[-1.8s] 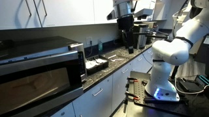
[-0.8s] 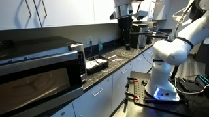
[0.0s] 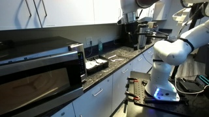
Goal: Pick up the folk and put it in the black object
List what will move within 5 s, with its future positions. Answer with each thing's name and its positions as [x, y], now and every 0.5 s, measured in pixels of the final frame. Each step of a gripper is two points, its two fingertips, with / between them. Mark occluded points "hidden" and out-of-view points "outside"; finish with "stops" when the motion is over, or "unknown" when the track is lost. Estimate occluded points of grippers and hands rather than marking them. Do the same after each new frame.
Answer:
gripper: [132, 47]/[135, 50] [132, 47]/[135, 50] [134, 48]/[136, 50] [134, 48]/[134, 51] [134, 48]/[132, 51] [133, 47]/[131, 50] [132, 50]/[129, 53] [131, 52]/[129, 55] [130, 52]/[130, 55] [126, 55]/[129, 58] [126, 57]/[128, 59]

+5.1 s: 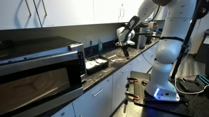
gripper: [126, 57]/[128, 59] [125, 55]/[129, 58] [122, 55]/[125, 59] [119, 57]/[122, 59] [116, 57]/[120, 59] stops

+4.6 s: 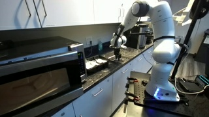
gripper: [117, 59]/[119, 60] [117, 58]/[119, 60] [117, 59]/[119, 60] [117, 59]/[118, 60] [117, 59]/[117, 59] [118, 59]/[118, 60] [118, 60]/[118, 60] [118, 59]/[117, 59] [117, 59]/[117, 59] [116, 59]/[115, 59] [114, 59]/[113, 59]

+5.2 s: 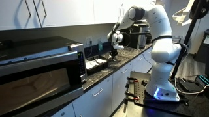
gripper: [114, 59]/[113, 59] [113, 59]/[113, 59] [113, 59]/[112, 58] [114, 58]/[113, 58] [114, 57]/[114, 57] [115, 57]/[114, 56] [114, 57]/[113, 57] [113, 59]/[112, 58] [114, 59]/[113, 58] [115, 59]/[112, 58] [114, 60]/[108, 59]

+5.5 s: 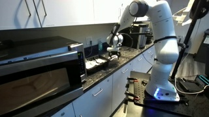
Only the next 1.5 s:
gripper: [118, 59]/[112, 59] [121, 57]/[115, 58] [123, 57]/[116, 58] [124, 58]/[117, 58]

